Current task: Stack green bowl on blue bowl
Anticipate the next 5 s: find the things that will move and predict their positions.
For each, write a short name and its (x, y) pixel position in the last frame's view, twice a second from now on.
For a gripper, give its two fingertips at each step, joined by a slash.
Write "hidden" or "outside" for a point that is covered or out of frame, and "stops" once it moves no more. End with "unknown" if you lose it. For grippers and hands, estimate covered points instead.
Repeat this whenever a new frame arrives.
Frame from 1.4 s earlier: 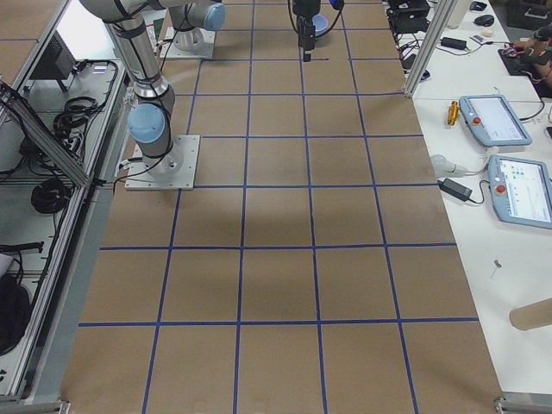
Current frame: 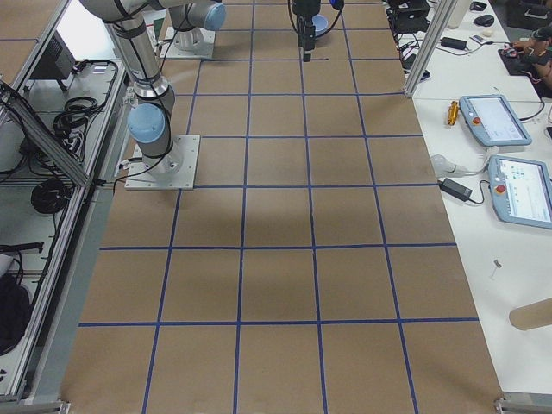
robot's left gripper: outside outside outside outside outside outside outside (301, 5)/(300, 5) (296, 12)/(295, 12) (294, 15)/(293, 15) (298, 16)/(288, 17)

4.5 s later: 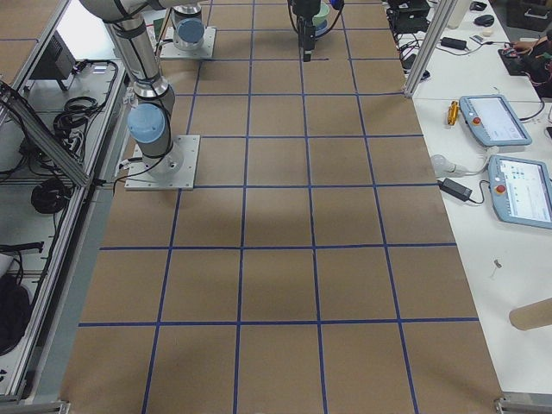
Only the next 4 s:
robot's left gripper: (294, 14)/(293, 14) (298, 16)/(288, 17) (301, 6)/(283, 8) outside outside outside outside stops

